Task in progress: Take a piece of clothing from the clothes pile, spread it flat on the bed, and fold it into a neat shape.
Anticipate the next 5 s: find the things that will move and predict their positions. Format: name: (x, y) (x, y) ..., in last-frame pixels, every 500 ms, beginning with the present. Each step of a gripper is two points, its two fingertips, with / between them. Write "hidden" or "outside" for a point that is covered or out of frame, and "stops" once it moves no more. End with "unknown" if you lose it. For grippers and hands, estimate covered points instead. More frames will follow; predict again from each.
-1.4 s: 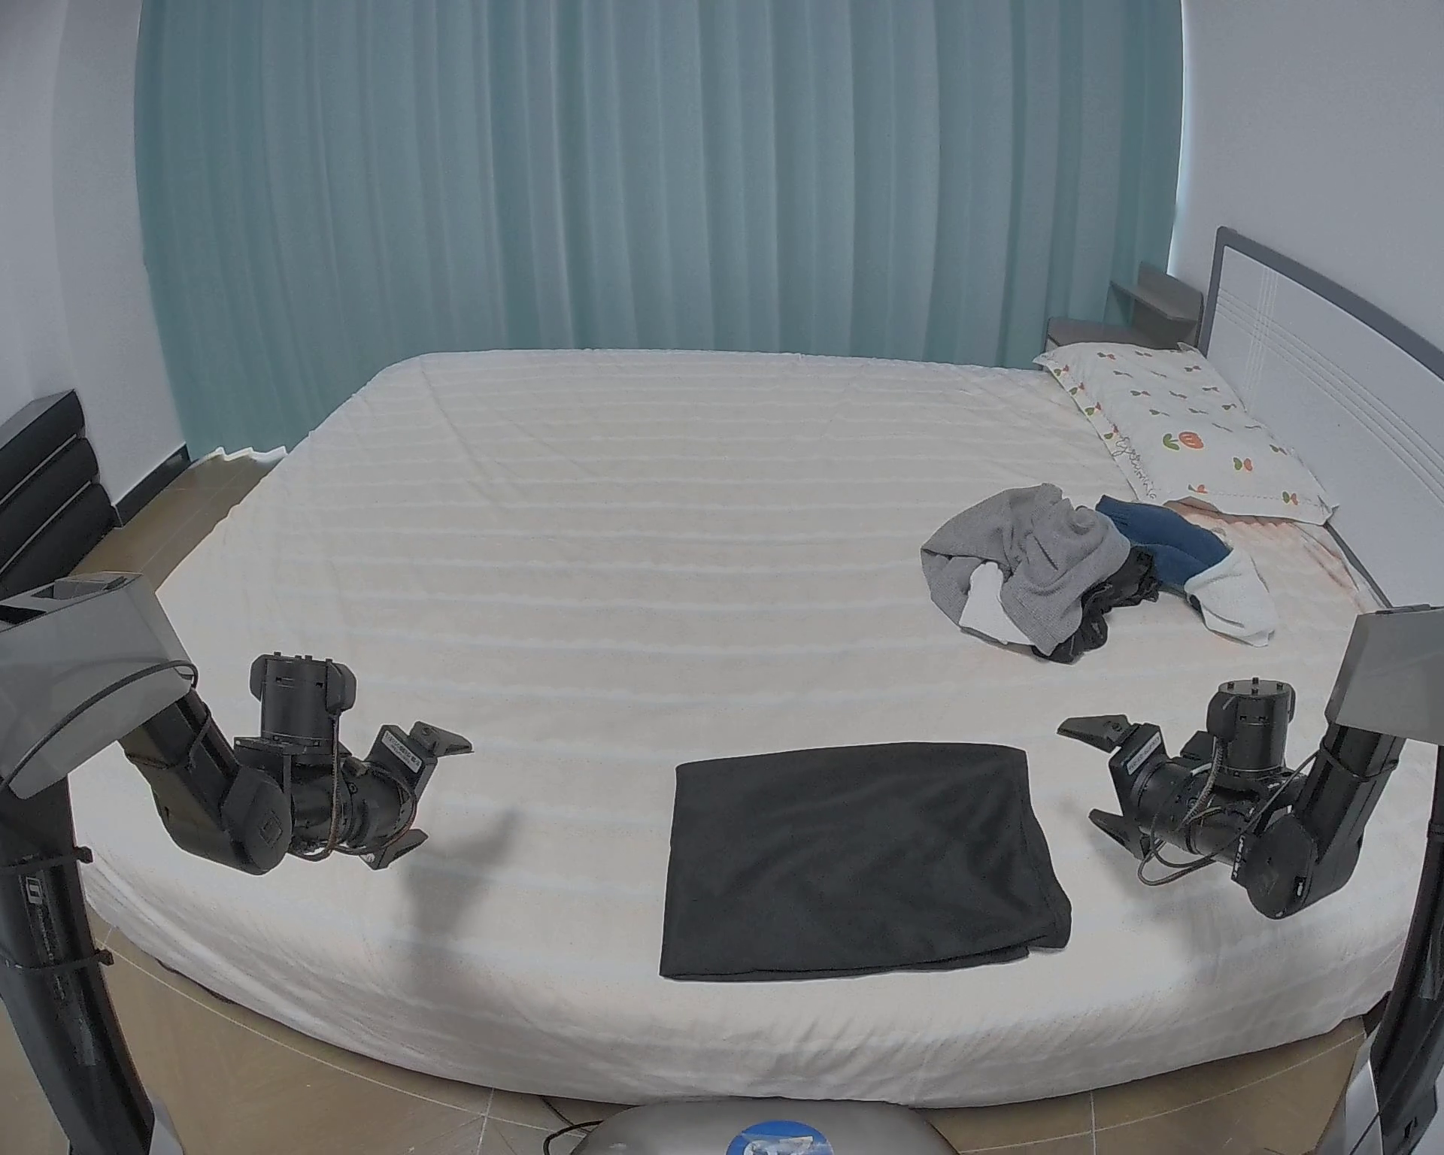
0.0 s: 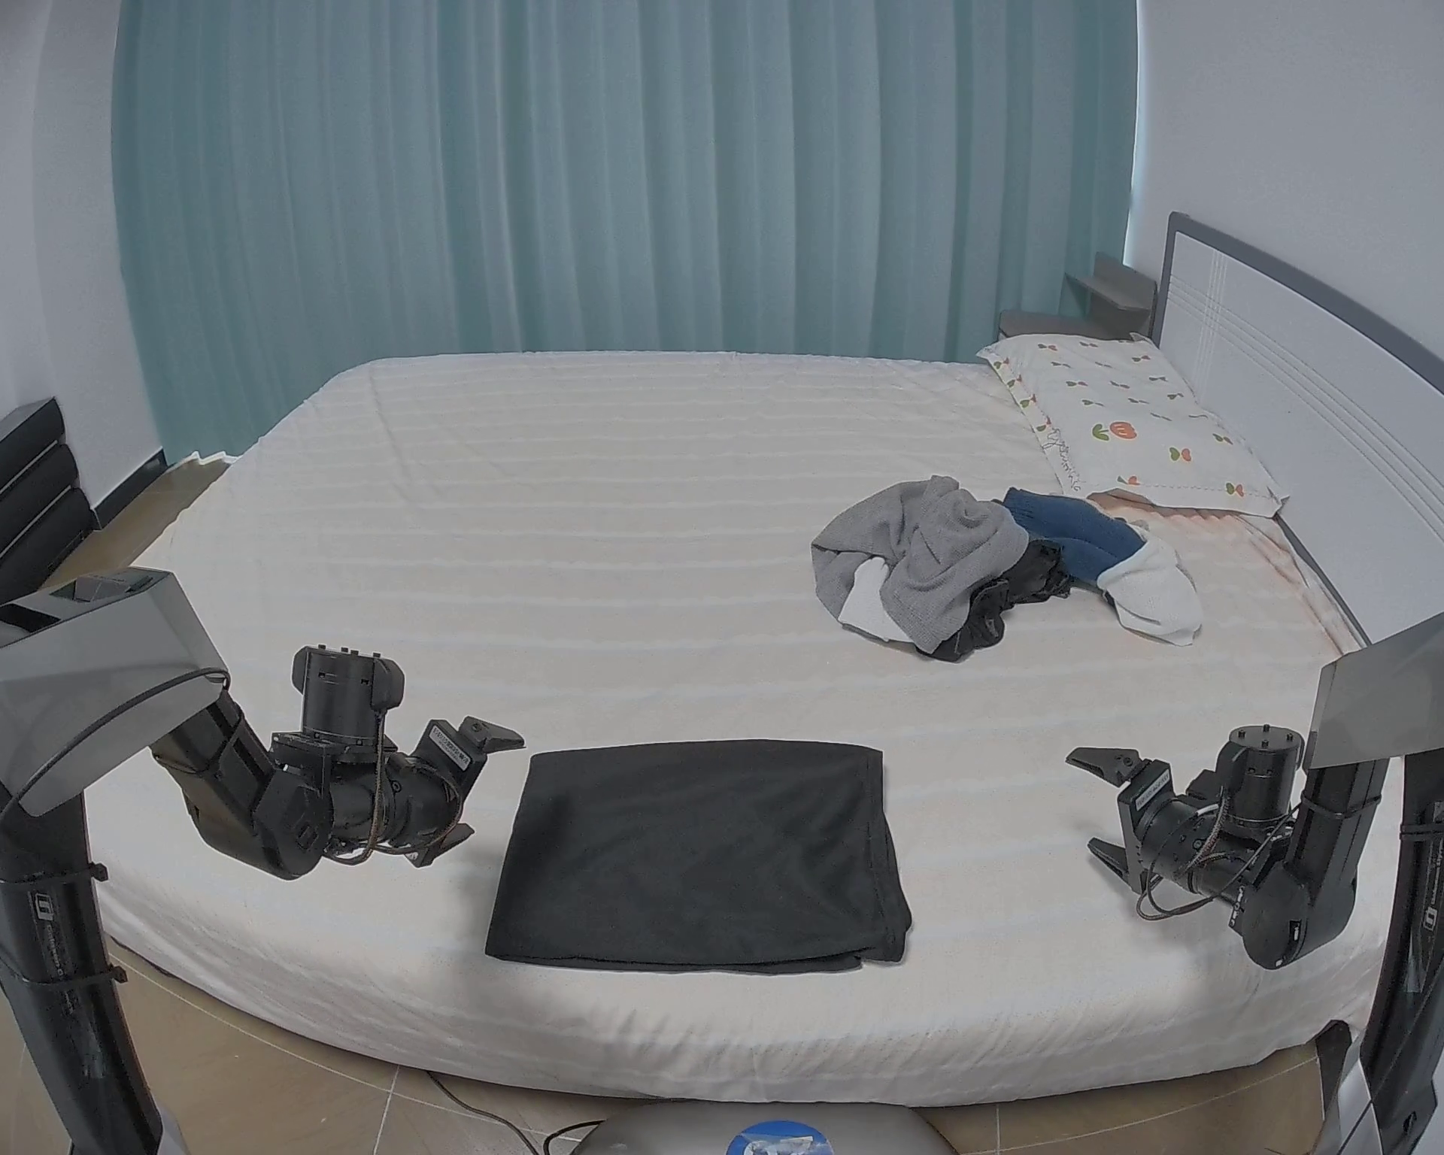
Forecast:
robot's left gripper: (471, 824)/(519, 740) (483, 825)/(547, 759) (482, 849)/(555, 800) (500, 856)/(576, 809) (535, 831)/(540, 828) (525, 823)/(530, 820) (512, 821)/(518, 818) (500, 819)/(505, 815) (499, 819)/(503, 815) (497, 820)/(502, 817) (474, 847)/(534, 801)

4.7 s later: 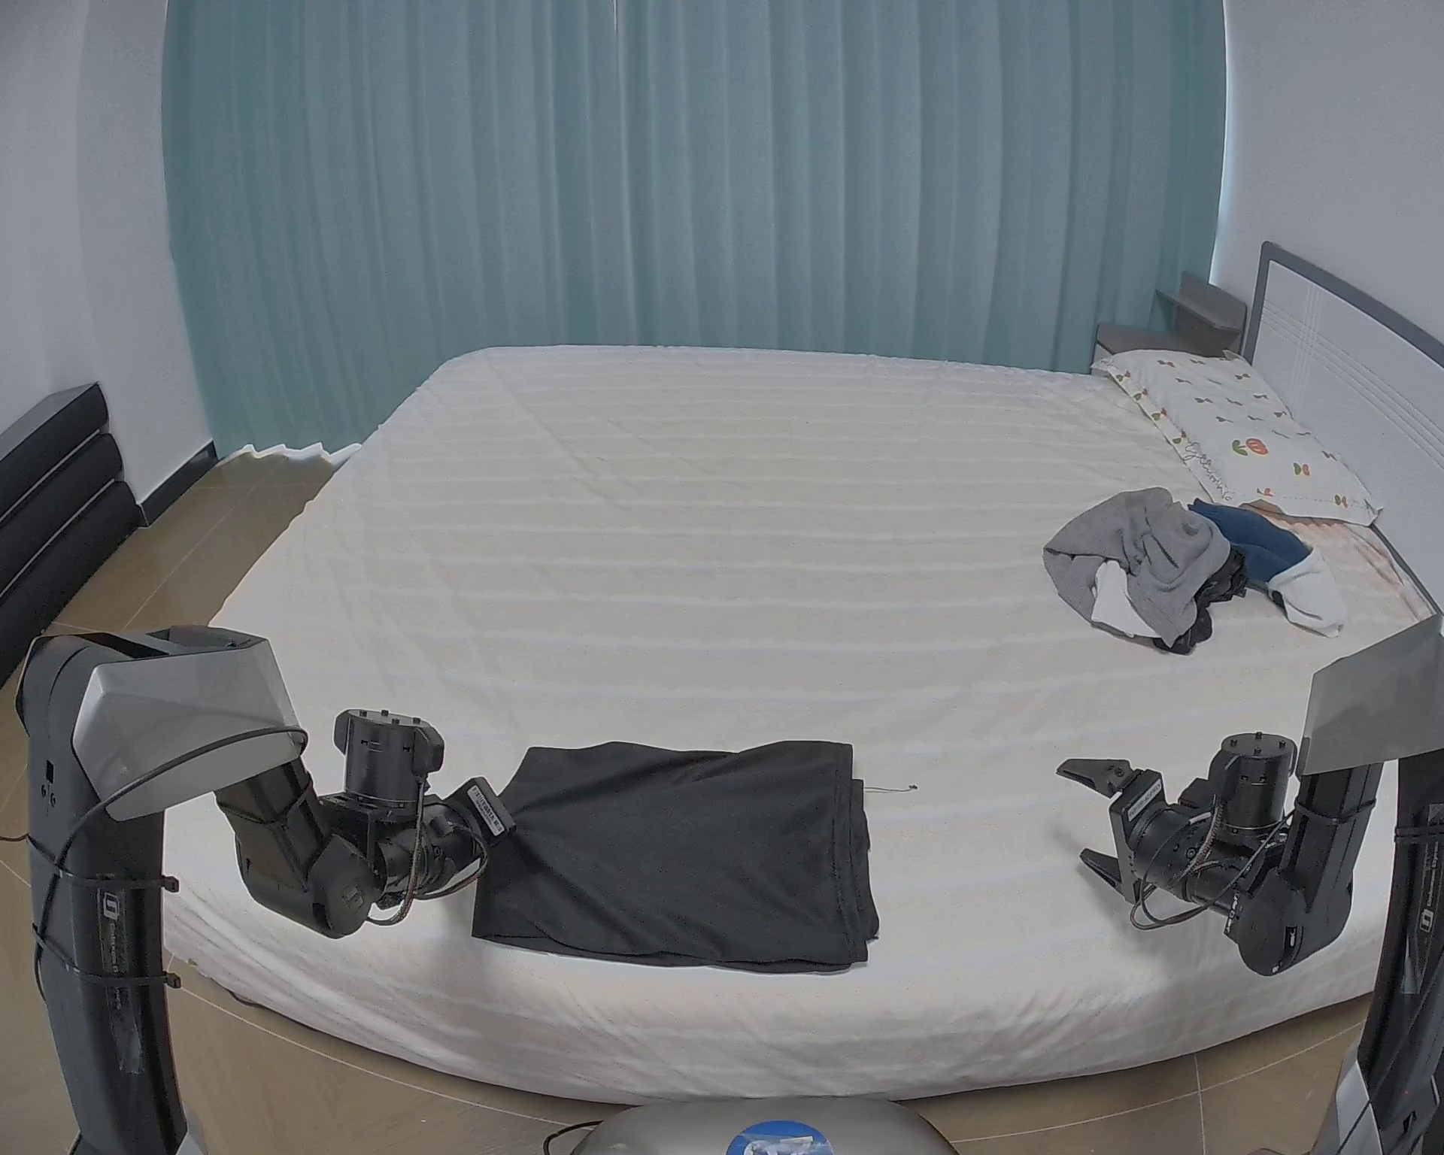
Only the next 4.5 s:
robot's left gripper: (497, 821)/(503, 817) (460, 856)/(529, 802) (400, 800)/(469, 738) (261, 697)/(343, 645) (103, 637)/(189, 593) (15, 728)/(93, 701) outside/(14, 861) outside/(81, 940) (61, 950)/(159, 1007) (66, 961)/(168, 1015)
robot's right gripper: (1071, 760)/(1090, 842) (1069, 762)/(1089, 843) (1087, 736)/(1126, 807) (1202, 697)/(1260, 738) (1322, 755)/(1382, 755) (1363, 915)/(1421, 878) (1401, 942)/outside (1369, 959)/outside (1345, 982)/(1425, 928) (1352, 975)/(1431, 919)

